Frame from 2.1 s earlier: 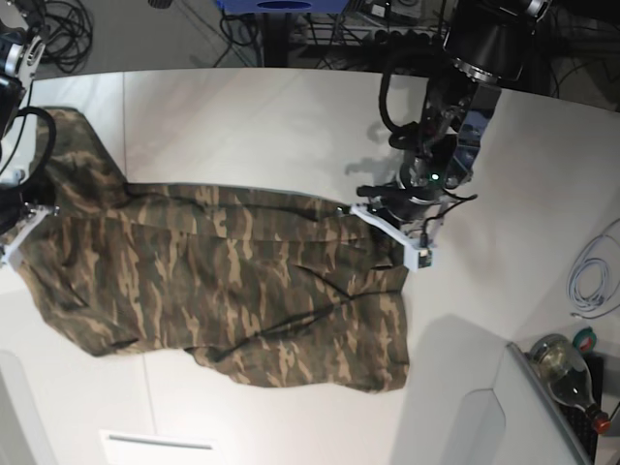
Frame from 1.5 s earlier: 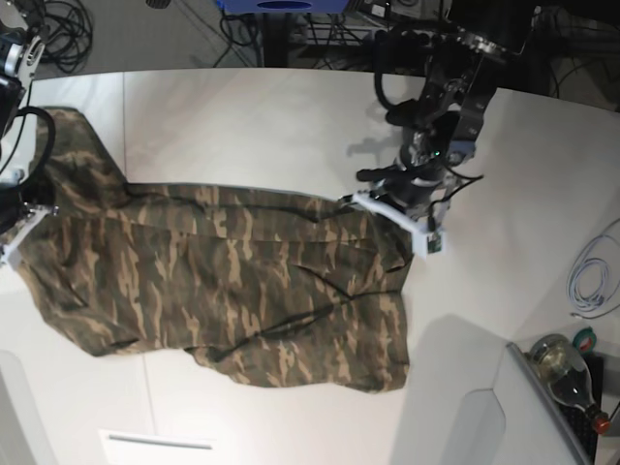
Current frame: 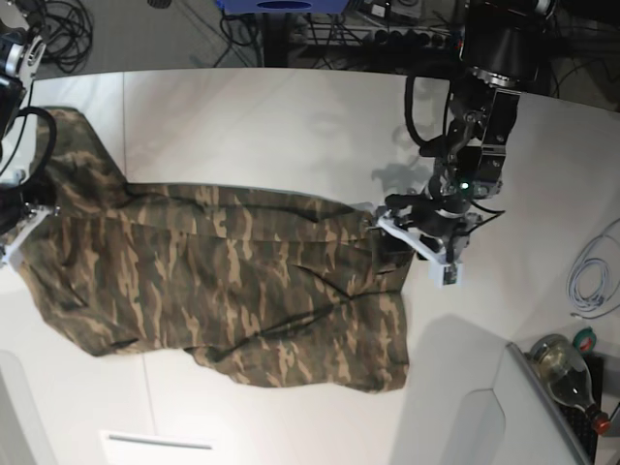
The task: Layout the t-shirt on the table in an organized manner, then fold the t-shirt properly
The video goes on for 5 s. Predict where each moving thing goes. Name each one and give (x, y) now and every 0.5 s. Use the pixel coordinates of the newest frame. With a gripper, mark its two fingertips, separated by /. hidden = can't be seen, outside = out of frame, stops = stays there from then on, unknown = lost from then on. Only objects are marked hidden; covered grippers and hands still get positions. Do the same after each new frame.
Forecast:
camouflage t-shirt: (213, 269) (213, 269) (217, 269) (222, 265) (232, 245) (237, 232) (238, 231) (241, 245) stops
robot's left gripper: (415, 254)/(383, 256) (403, 254)/(372, 256) (389, 257)/(388, 257) (462, 272)/(461, 273) (452, 146)/(451, 147) (444, 142)/(443, 143) (445, 138)/(444, 139) (444, 156)/(443, 157) (459, 178)/(447, 187) (532, 164)/(512, 173) (496, 109)/(476, 114)
robot's right gripper: (50, 211)/(50, 211) (49, 215)/(49, 215) (50, 214)/(49, 214) (30, 247)/(30, 247) (57, 171)/(57, 171) (54, 184)/(22, 173) (85, 232)/(85, 232) (84, 276)/(80, 275) (126, 256)/(94, 250) (229, 150)/(200, 146) (224, 139)/(201, 130)

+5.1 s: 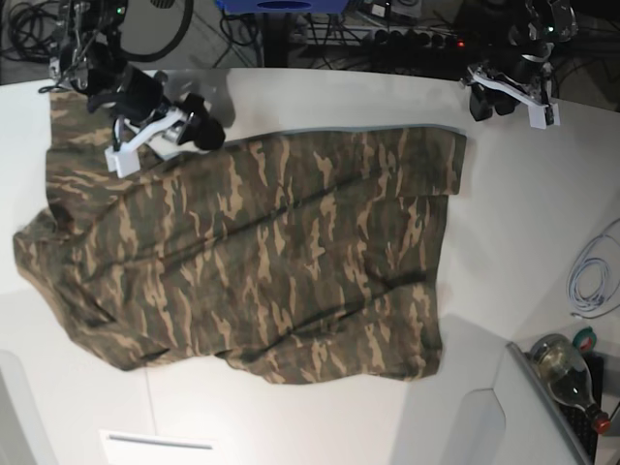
robot's left gripper: (496, 111)/(476, 116) (497, 113)/(477, 117) (495, 113)/(475, 117) (426, 109)/(403, 106) (441, 100)/(418, 98) (449, 120)/(426, 120) (423, 148)/(399, 147) (420, 163)/(396, 163) (422, 198)/(400, 202) (427, 213)/(404, 217) (427, 208)/(405, 212)
robot's right gripper: (212, 151)/(190, 140) (175, 173)/(157, 158) (141, 175)/(140, 174) (144, 175)/(144, 175) (145, 175)/(144, 174) (145, 175)/(144, 174) (145, 175)/(144, 174) (143, 174)/(143, 173) (139, 167)/(138, 167) (124, 167)/(100, 151) (59, 169)/(35, 151)

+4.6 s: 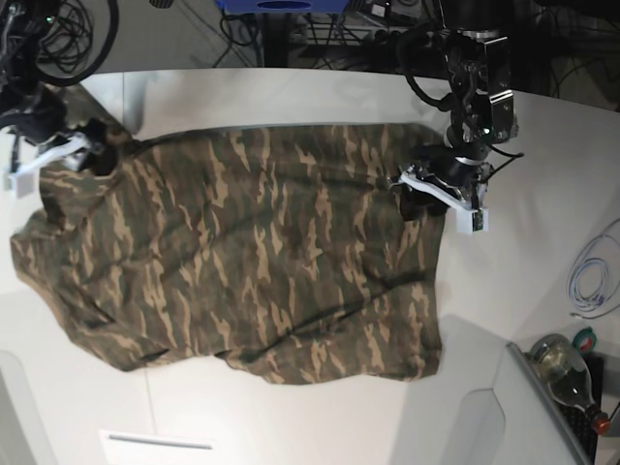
camouflage t-shirt: (235, 243) (233, 243) (224, 236) (219, 231) (218, 230) (218, 230) (218, 230) (218, 230) (219, 236) (220, 244) (219, 241)
robot's left gripper: (428, 212)/(405, 216) (426, 207)/(404, 211) (424, 202)/(402, 205) (425, 202)/(402, 206) (442, 168)/(418, 167) (414, 124)/(392, 122) (404, 139)/(383, 140) (392, 141)/(392, 141) (410, 199)/(410, 199) (413, 330)/(413, 330) (287, 167)/(271, 161)
robot's right gripper: (102, 177)/(79, 161) (57, 168)/(34, 151) (37, 117)/(36, 116) (22, 129)/(11, 121) (28, 138)/(12, 127) (28, 139)/(12, 128) (23, 146)/(8, 134) (32, 182)/(9, 161) (6, 192)/(6, 192) outside (22, 216)/(21, 216)

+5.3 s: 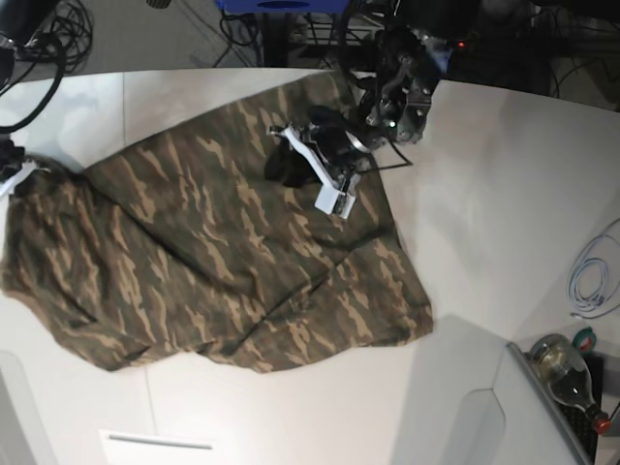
camouflage t-shirt: (219, 240) (219, 268) (219, 274) (219, 275) (219, 275) (211, 285) (213, 381) (209, 419) (225, 442) (209, 412) (215, 295)
robot's left gripper: (291, 178)/(275, 173) (334, 267)/(318, 262) (414, 269)/(390, 272) (434, 204)/(397, 214) (377, 228)/(375, 229) (389, 337)/(389, 337) outside outside outside outside (409, 259)/(409, 259)
robot's right gripper: (23, 197)/(22, 197) (103, 153)/(103, 153) (101, 153)/(101, 153) (102, 156)/(102, 156) (102, 156)/(101, 156) (51, 262)/(50, 262) (7, 436)/(6, 436) outside outside outside (81, 201)/(80, 201)

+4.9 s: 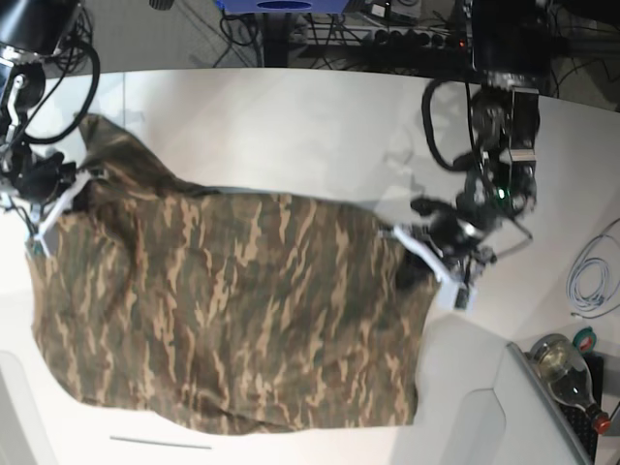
camouflage t-shirt: (213, 300) (220, 275) (230, 261) (238, 252) stops
robot's left gripper: (405, 288)/(404, 288) (421, 232)/(421, 232) (439, 182)/(439, 182) (440, 179)/(440, 179) (531, 176)/(497, 181) (404, 239)/(403, 239) (432, 244)/(432, 244) (456, 217)/(456, 217) (453, 210)/(453, 210) stops
robot's right gripper: (83, 215)/(82, 215) (54, 185)/(53, 185) (73, 154)/(72, 154) (72, 152)/(71, 152) (41, 171)/(7, 168) (72, 216)/(70, 216) (48, 215)/(47, 215) (59, 165)/(28, 164) (100, 100)/(62, 104) (78, 100)/(76, 101) (98, 91)/(97, 91)

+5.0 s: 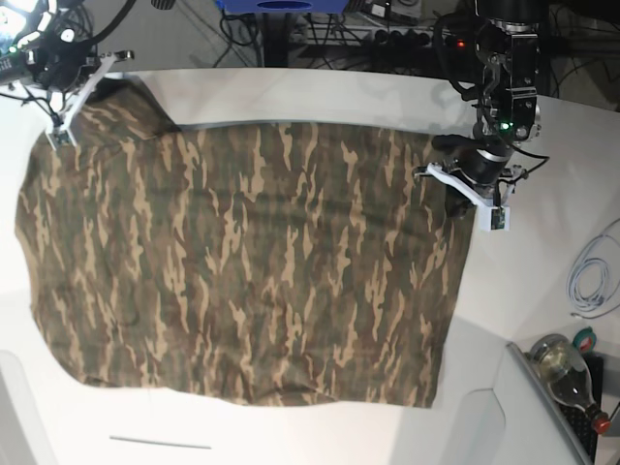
camouflage t-shirt: (238, 252) (216, 221) (218, 222) (219, 224) (219, 229) (220, 239) (228, 248) stops
robot's left gripper: (450, 212)/(450, 212) (444, 211)/(444, 211) (400, 220)/(400, 220) (408, 274)/(408, 274) (373, 261)/(373, 261) (406, 277)/(406, 277) (454, 298)/(454, 298) (507, 196)/(507, 196) (503, 197)/(503, 197) (503, 148)/(491, 149) (503, 162)/(473, 170)
robot's right gripper: (98, 91)/(97, 91) (59, 38)/(58, 38) (93, 48)/(66, 48) (35, 118)/(9, 113) (32, 153)/(5, 147) (33, 149)/(6, 143) (47, 143)/(11, 131) (68, 130)/(41, 110) (96, 116)/(67, 99) (91, 102)/(90, 101) (88, 102)/(88, 101)

